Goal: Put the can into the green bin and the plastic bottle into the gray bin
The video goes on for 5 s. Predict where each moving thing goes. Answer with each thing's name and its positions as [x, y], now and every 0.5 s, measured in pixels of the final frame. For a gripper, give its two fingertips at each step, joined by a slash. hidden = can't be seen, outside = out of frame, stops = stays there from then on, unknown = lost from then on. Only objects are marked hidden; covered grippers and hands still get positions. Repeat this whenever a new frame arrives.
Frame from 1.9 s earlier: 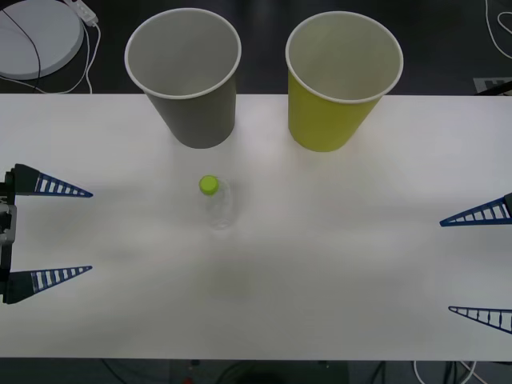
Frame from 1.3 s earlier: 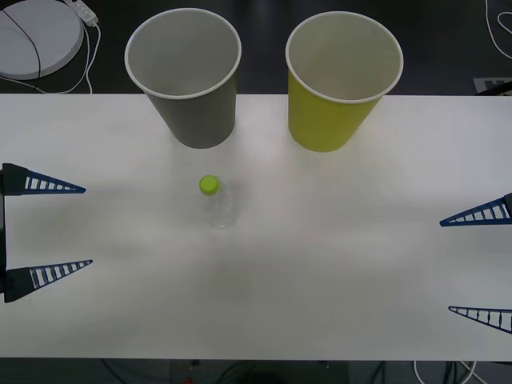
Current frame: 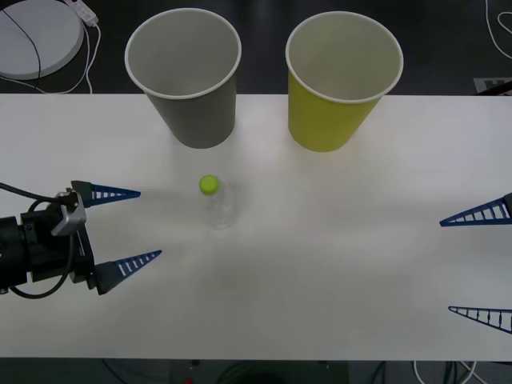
clear plastic bottle with green cap: [215, 203] [215, 203] [215, 203] [215, 203] [215, 203] [215, 203] [213, 204] [208, 204] [200, 201] [185, 198] [147, 195]
robot's left gripper: [158, 252]/[140, 198] [183, 243]/[161, 192] [203, 237]/[180, 188] [221, 225]/[196, 178] [237, 218]/[212, 173] [244, 217]/[218, 172] [236, 205]/[224, 184] [231, 197]/[227, 191] [225, 192]/[221, 186] [209, 190]/[205, 184] [170, 182]/[165, 176]

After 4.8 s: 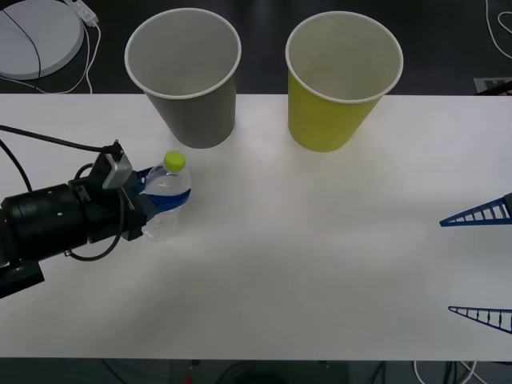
clear plastic bottle with green cap: [166, 197] [120, 192] [79, 181] [44, 162] [17, 137] [29, 108] [46, 72] [70, 40] [90, 22] [122, 16] [154, 10]
robot's left gripper: [187, 186]/[183, 180] [144, 178]/[139, 172] [109, 168]/[104, 162] [72, 153]/[68, 146] [47, 130]/[43, 123] [67, 103]/[64, 97] [80, 67]/[77, 60] [106, 37]/[103, 30] [127, 23]/[125, 16] [162, 7]/[159, 1] [191, 6]/outside

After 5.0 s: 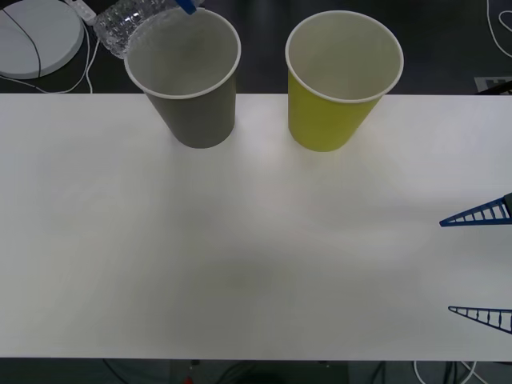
clear plastic bottle with green cap: [154, 10] [171, 12] [183, 75] [180, 88] [175, 87] [180, 90] [174, 91] [176, 90] stops
robot's left gripper: [191, 6]/outside [206, 6]/outside [214, 25]/outside [209, 24]/outside [177, 40]/outside [141, 65]/[127, 18] [103, 96]/[97, 50] [87, 128]/[89, 80] [114, 140]/[114, 91] [125, 159]/[126, 108] [132, 180]/[131, 126]

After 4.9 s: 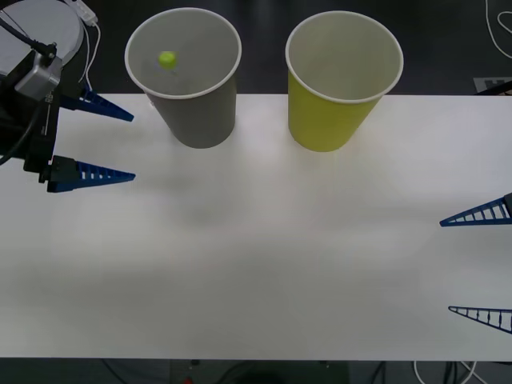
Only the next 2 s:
robot's left gripper: [133, 177]/[132, 122] [126, 200]/[126, 142] [107, 230]/[112, 166] [97, 252]/[104, 184] [97, 254]/[104, 186]

